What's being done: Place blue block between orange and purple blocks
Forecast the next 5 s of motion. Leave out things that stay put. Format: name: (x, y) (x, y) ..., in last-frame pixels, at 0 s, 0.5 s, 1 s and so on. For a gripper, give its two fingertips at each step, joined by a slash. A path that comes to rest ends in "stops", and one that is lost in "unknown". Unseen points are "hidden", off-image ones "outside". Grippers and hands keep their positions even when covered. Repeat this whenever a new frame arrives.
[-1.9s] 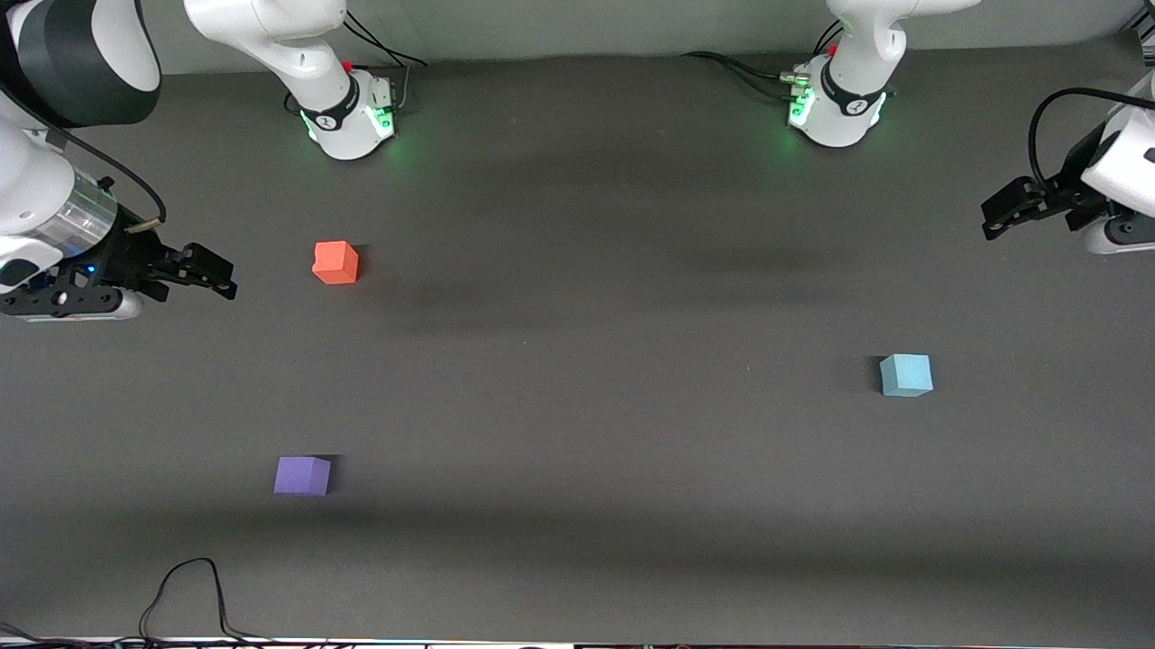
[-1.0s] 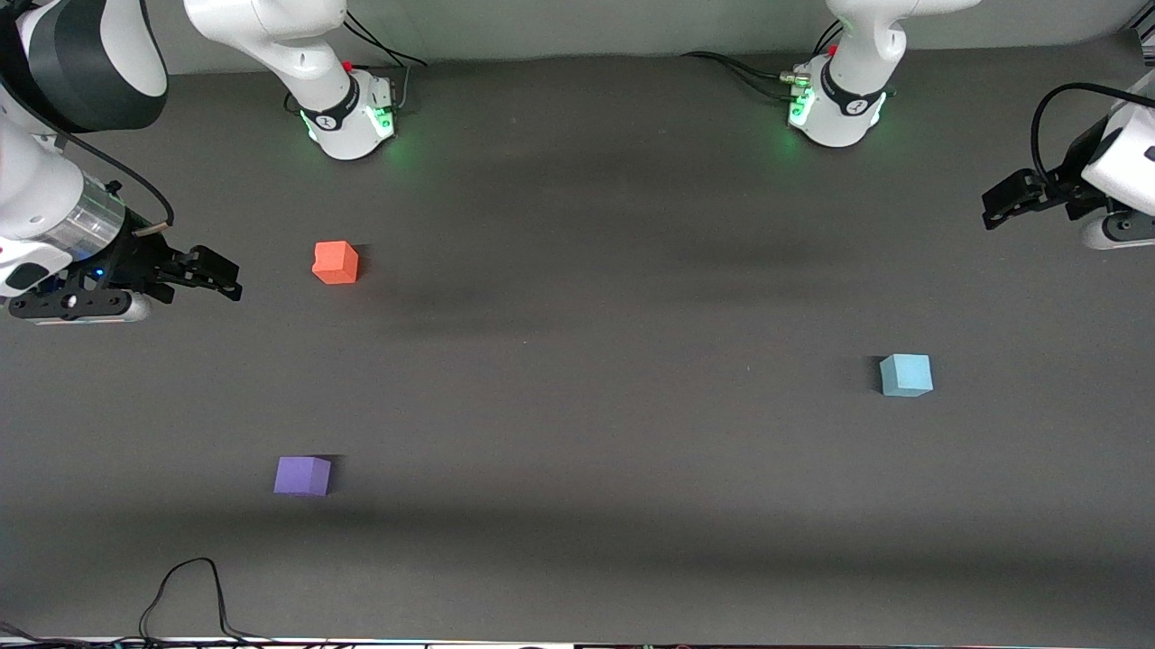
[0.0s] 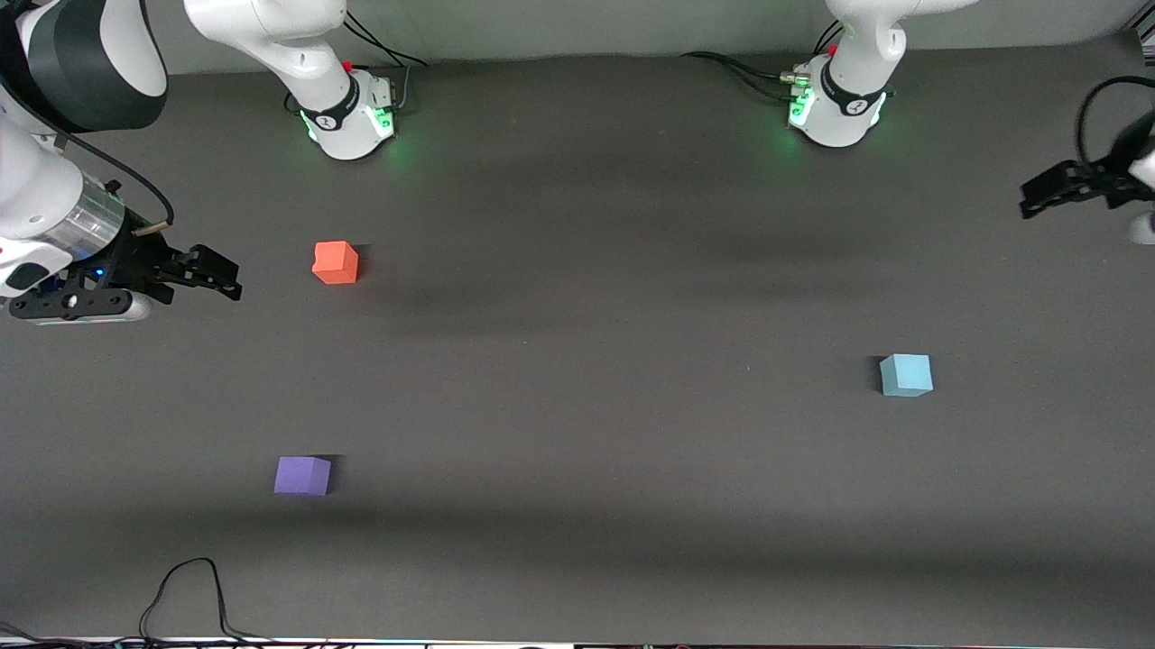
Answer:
light blue block: (906, 375) (906, 375) (906, 375) (906, 375) (905, 375) (920, 362) (985, 289) (1020, 220) hidden hidden (540, 308)
robot's left gripper: (1036, 211)/(1115, 201) (1026, 236)/(1098, 229) (949, 326)/(1006, 324) (894, 364)/(944, 364) (882, 369)/(929, 369) (897, 366)/(927, 366) (991, 264)/(1029, 262) (942, 219)/(981, 215) (662, 259)/(696, 246) (539, 291)/(566, 280) (524, 305)/(551, 296)
robot's right gripper: (176, 298)/(238, 294) (175, 298)/(238, 294) (175, 298)/(237, 294) (175, 298)/(237, 294) (178, 298)/(240, 294) (181, 301)/(242, 297) (183, 303)/(244, 298) (191, 308)/(251, 304) stops

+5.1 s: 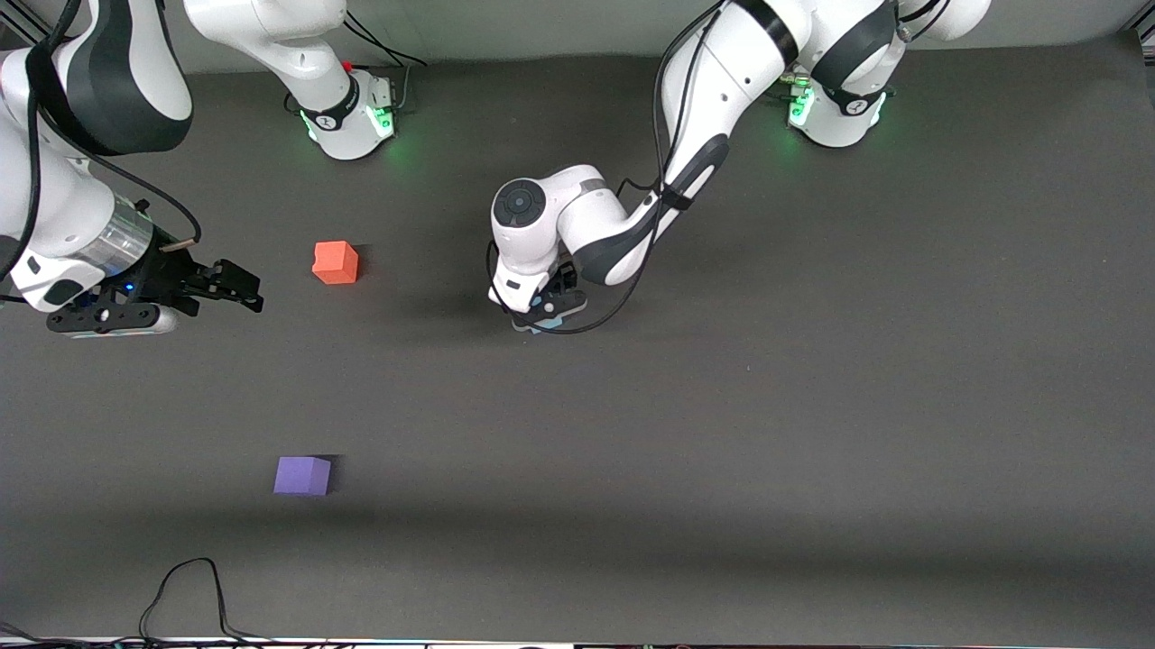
light blue block: (540, 308) (540, 308) (540, 308) (540, 308) hidden hidden hidden (489, 329) (409, 338) (329, 348) (327, 358)
robot's left gripper: (521, 309)/(555, 296) (593, 325)/(647, 301) (833, 327)/(898, 307) (1011, 288)/(1084, 280) (980, 264)/(1058, 256) (994, 260)/(1070, 250) (997, 258)/(1073, 248) (1003, 257)/(1079, 246) (1042, 245)/(1118, 233) (1045, 244)/(1121, 232) (1026, 235)/(1102, 226)
robot's right gripper: (201, 310)/(260, 306) (268, 308)/(328, 295) (454, 299)/(507, 273) (528, 318)/(572, 298) (516, 327)/(560, 309) (512, 325)/(554, 311) (525, 320)/(551, 313) (469, 343)/(499, 340) (346, 363)/(374, 364) (315, 355)/(341, 355) (310, 362)/(336, 363)

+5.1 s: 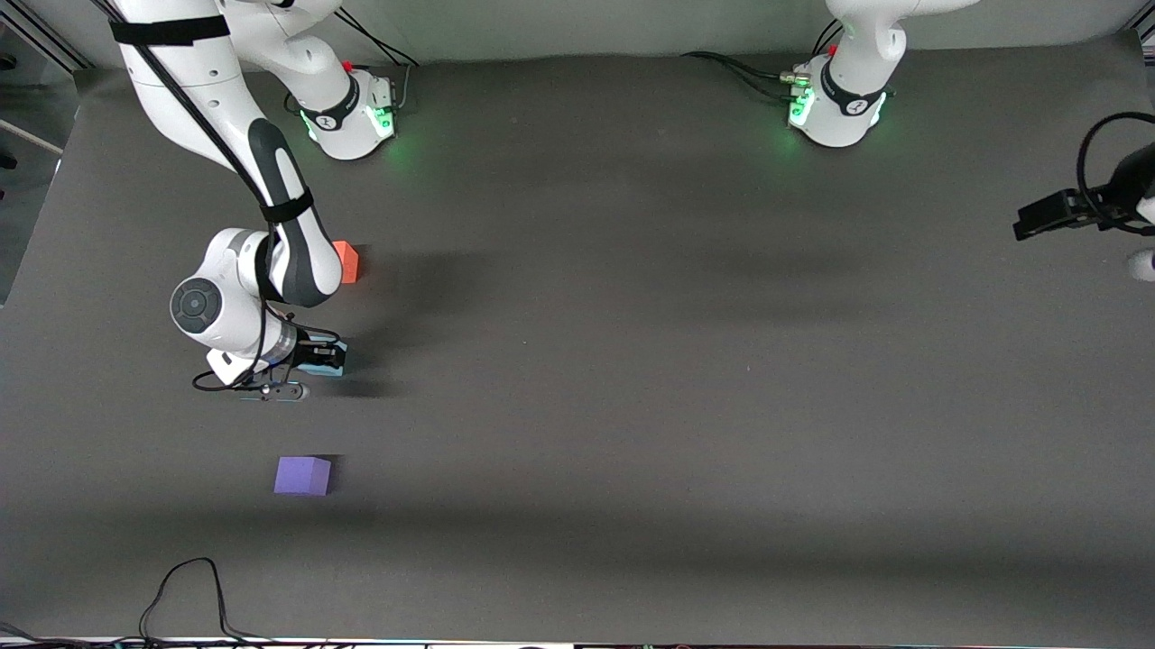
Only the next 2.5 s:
robot's left gripper: (1022, 233)/(1098, 223) (985, 219)/(1064, 208) (999, 203)/(1079, 189) (998, 214)/(1073, 199) (993, 219)/(1065, 207) (1018, 211)/(1094, 201)
robot's right gripper: (310, 362)/(336, 363) (310, 363)/(337, 364) (311, 364)/(338, 365) (303, 363)/(347, 366) (283, 375)/(330, 373) (226, 334)/(281, 324)

